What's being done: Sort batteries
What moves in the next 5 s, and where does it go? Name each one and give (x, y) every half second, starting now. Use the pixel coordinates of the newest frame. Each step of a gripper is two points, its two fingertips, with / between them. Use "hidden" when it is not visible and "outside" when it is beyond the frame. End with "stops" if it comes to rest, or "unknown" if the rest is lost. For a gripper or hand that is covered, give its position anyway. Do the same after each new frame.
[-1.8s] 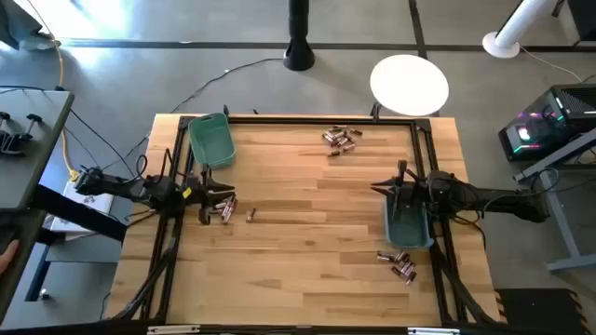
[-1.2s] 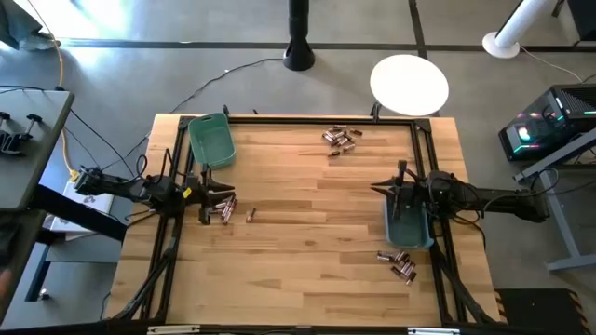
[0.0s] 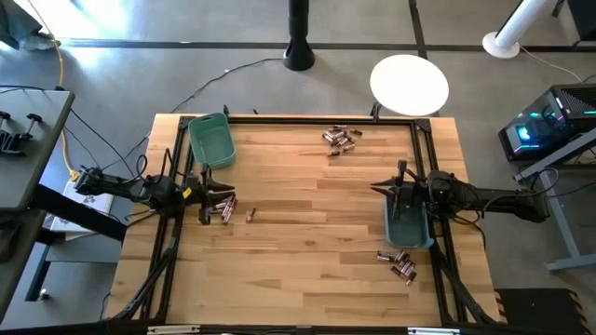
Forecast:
robot's left gripper: (234, 189)/(234, 193) (230, 184)/(230, 187) (229, 183)/(229, 186) stops
robot's right gripper: (370, 187)/(370, 185) (371, 179)/(372, 178) (378, 178)/(378, 176) (381, 186)/(381, 184) (342, 244)/(342, 242) (362, 269)/(365, 263) (372, 256)/(379, 244) (377, 256)/(381, 247) (380, 255)/(383, 248) (379, 256)/(380, 253) (369, 254)/(369, 252)

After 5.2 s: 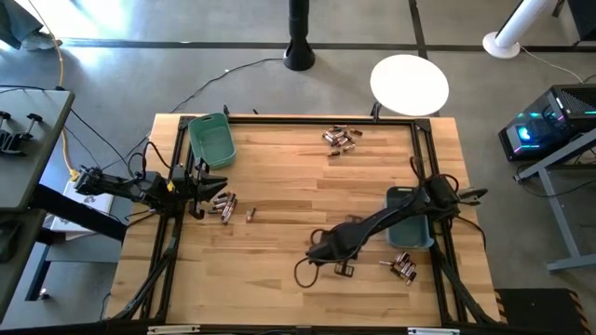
robot's right gripper: (351, 247)/(351, 246) (371, 226)/(371, 225) (400, 217)/(401, 217) (399, 223)/(400, 223) (397, 226)/(399, 225) (397, 226)/(401, 224) (397, 218)/(409, 213) (353, 266)/(355, 254) (379, 258)/(383, 246) (382, 258)/(385, 247) (385, 255)/(385, 252)

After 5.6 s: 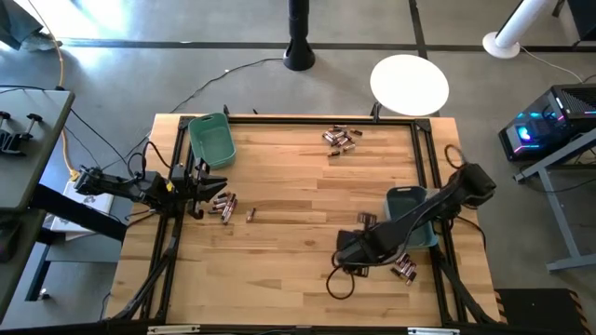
robot's right gripper: (355, 242)/(355, 240) (397, 216)/(398, 215) (400, 226)/(401, 225) (398, 230)/(402, 229) (393, 226)/(403, 222) (377, 222)/(385, 215) (381, 291)/(388, 281) (395, 284)/(402, 274) (393, 284)/(399, 274) (399, 276)/(406, 266) (399, 275)/(406, 266)

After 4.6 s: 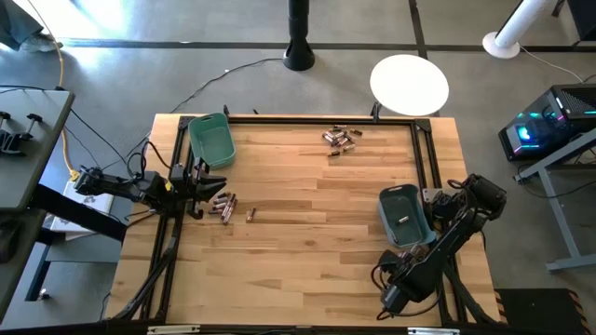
black and copper battery: hidden hidden (421, 291) (424, 298) (424, 297) (421, 292) (418, 287) (415, 281) (411, 274) stops
robot's left gripper: (226, 180)/(225, 183) (226, 180)/(225, 183) (226, 180)/(225, 183) (226, 180)/(225, 183) (225, 179)/(224, 183) (230, 189)/(229, 193) (256, 191)/(256, 195) (288, 202)/(286, 218) (297, 207)/(296, 222) (298, 211)/(297, 218) (297, 215)/(297, 218)
robot's right gripper: (400, 275)/(407, 266) (398, 276)/(405, 266) (391, 278)/(394, 274) (358, 262)/(358, 261) (340, 240)/(341, 239) (302, 212)/(302, 210) (291, 213)/(291, 211) stops

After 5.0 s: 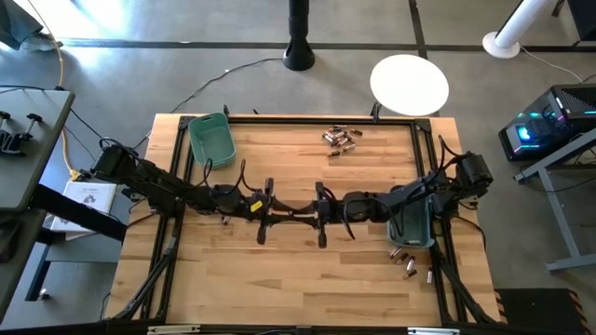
black and copper battery: (291, 214) (291, 214) (290, 215) (290, 217) hidden hidden hidden hidden hidden hidden (217, 150)
robot's left gripper: (297, 215)/(297, 218) (297, 216)/(296, 219) (297, 216)/(296, 219) (291, 214)/(291, 217) (242, 143)/(243, 145) (216, 134)/(218, 135) (216, 144)/(218, 145) (218, 148)/(220, 149) (217, 147)/(221, 150) (218, 147)/(223, 151) (218, 127)/(225, 132)
robot's right gripper: (290, 216)/(290, 215) (291, 217)/(291, 215) (291, 220)/(291, 211) (300, 206)/(304, 195) stops

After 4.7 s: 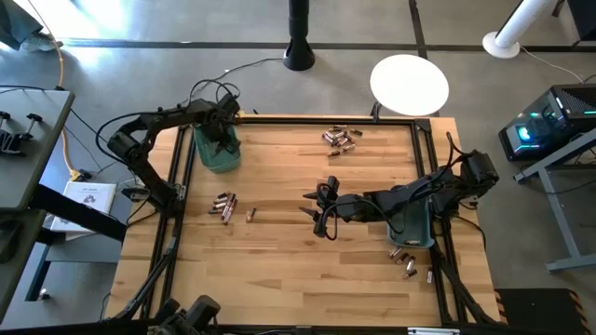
robot's left gripper: (216, 139)/(222, 144) (223, 117)/(231, 123) (262, 145)/(267, 153) (281, 192)/(282, 203) stops
robot's right gripper: (300, 207)/(303, 197) (302, 202)/(307, 192) (316, 200)/(320, 189) (325, 230)/(327, 218) (351, 266)/(351, 254) (380, 273)/(380, 262) (393, 268)/(390, 255) (392, 261)/(388, 249) (391, 258)/(388, 250) (392, 255)/(390, 250) (375, 251)/(375, 250)

